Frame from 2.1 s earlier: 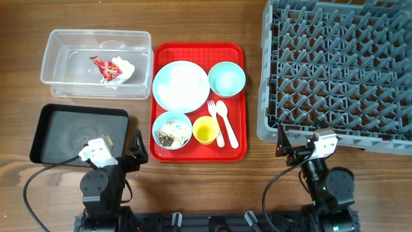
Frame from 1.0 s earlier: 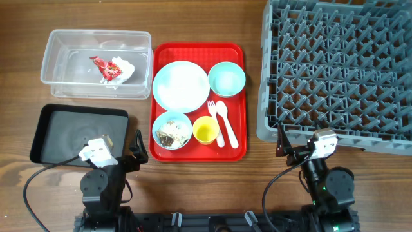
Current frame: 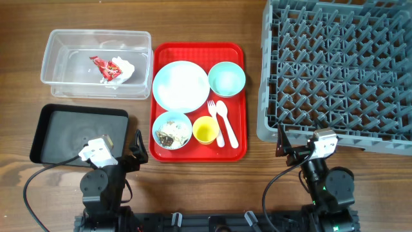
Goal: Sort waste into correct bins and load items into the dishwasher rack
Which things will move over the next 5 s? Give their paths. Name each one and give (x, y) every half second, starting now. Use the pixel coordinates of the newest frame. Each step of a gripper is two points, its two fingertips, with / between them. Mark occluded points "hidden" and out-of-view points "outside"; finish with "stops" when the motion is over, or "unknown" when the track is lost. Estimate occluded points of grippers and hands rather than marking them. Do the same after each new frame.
robot's left gripper: (108, 137)/(138, 131) (109, 136)/(139, 130) (121, 128)/(150, 125) (137, 92)/(169, 90) (155, 96)/(186, 99) (146, 113)/(177, 115) (146, 116)/(175, 115) (154, 113)/(184, 112) (166, 122)/(191, 117) (173, 127)/(194, 114) (178, 121)/(194, 109)

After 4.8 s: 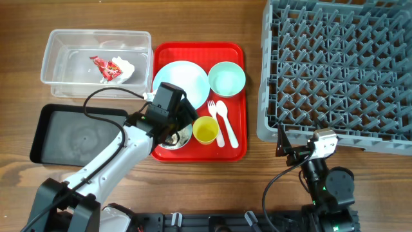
light blue bowl: (172, 130) (172, 130) (173, 128) (173, 128) (172, 123) (165, 117) (137, 111) (108, 105) (86, 103) (87, 110) (80, 107)
rice and food scraps: (173, 134) (173, 134) (174, 132) (174, 132) hidden hidden hidden hidden (84, 111) (87, 127) (89, 136)
robot's left gripper: (176, 124)/(195, 110) (182, 117)/(198, 106) (185, 116)/(193, 111) (188, 116)/(189, 116) (187, 116)/(187, 116) (179, 104)/(179, 104) (141, 101)/(141, 101) (98, 94)/(98, 94) (98, 99)/(98, 99) (86, 110)/(86, 110) (78, 107)/(78, 107)

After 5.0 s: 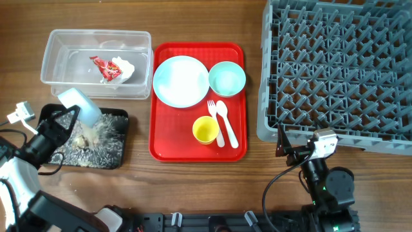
light blue bowl: (80, 107) (79, 105) (79, 105) (80, 105) (81, 107) (83, 108) (86, 109) (92, 112) (113, 108) (142, 108) (161, 126)
robot's left gripper: (78, 107)/(78, 107) (78, 106)/(78, 106) (78, 106)/(78, 106) (78, 106)/(78, 106) (78, 107)/(78, 107) (81, 108)/(81, 108) (84, 108)/(84, 108) (91, 112)/(91, 112) (113, 105)/(113, 105) (175, 116)/(175, 116) (173, 128)/(173, 128)

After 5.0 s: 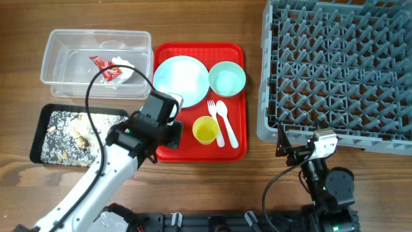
light blue bowl: (161, 126) (166, 128) (172, 130) stops
yellow cup: (205, 130) (205, 130) (207, 130) (209, 130) (208, 131) (208, 131) (213, 127) (195, 110) (185, 107) (192, 111) (203, 112)
robot's left gripper: (173, 128)/(173, 128) (182, 133)/(182, 133) (176, 131)/(195, 137) (179, 121)/(197, 127) (185, 120)/(200, 125) (196, 126)/(208, 131) (203, 124)/(203, 124) (184, 104)/(184, 104) (168, 102)/(168, 102) (177, 108)/(177, 108) (191, 106)/(192, 106)
robot's right gripper: (280, 125)/(314, 119) (280, 125)/(314, 119) (280, 125)/(314, 119) (280, 125)/(314, 119) (280, 125)/(314, 119) (280, 125)/(314, 119) (280, 125)/(314, 119) (280, 125)/(314, 119) (277, 126)/(311, 119) (270, 131)/(273, 130) (248, 140)/(254, 129)

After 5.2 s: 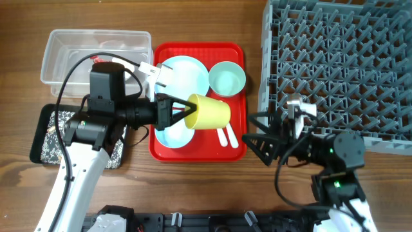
yellow cup: (207, 112) (210, 115) (213, 117) (219, 121) (221, 115) (226, 101) (238, 76) (270, 20) (281, 5) (292, 8) (291, 15)
robot's left gripper: (195, 107)/(195, 107) (198, 109)/(198, 109) (200, 110)/(200, 110) (208, 115)/(208, 115) (208, 114)/(209, 116) (194, 94)/(203, 106) (161, 80)/(173, 89) (151, 93)/(176, 94) (148, 96)/(178, 98) stops
robot's right gripper: (242, 136)/(248, 116) (233, 135)/(233, 107) (223, 143)/(221, 111) (221, 140)/(220, 111) (221, 134)/(220, 113) (222, 133)/(221, 112) (237, 79)/(247, 70) (264, 24)/(287, 23) (281, 7)/(303, 10) (289, 14)/(308, 18) (285, 17)/(305, 21)

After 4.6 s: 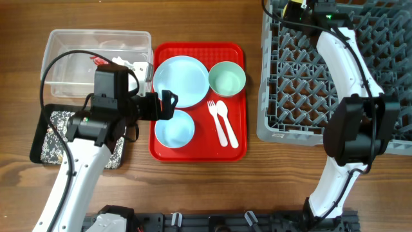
yellow cup: (294, 9) (290, 17) (287, 25) stops
robot's left gripper: (147, 97)/(177, 99) (147, 95)/(177, 97) (147, 95)/(177, 97) (148, 98)/(178, 100) (149, 111)/(182, 113) (149, 113)/(181, 114) (152, 117)/(183, 117) (150, 121)/(181, 121) (151, 122)/(179, 122) (153, 121)/(177, 121) (159, 123)/(172, 123)
robot's right gripper: (288, 13)/(308, 17) (282, 16)/(308, 22) (282, 18)/(312, 25) (277, 25)/(315, 30) (249, 78)/(286, 74) (255, 126)/(289, 118) (247, 124)/(280, 117) (251, 127)/(284, 117) (259, 134)/(292, 119) stops

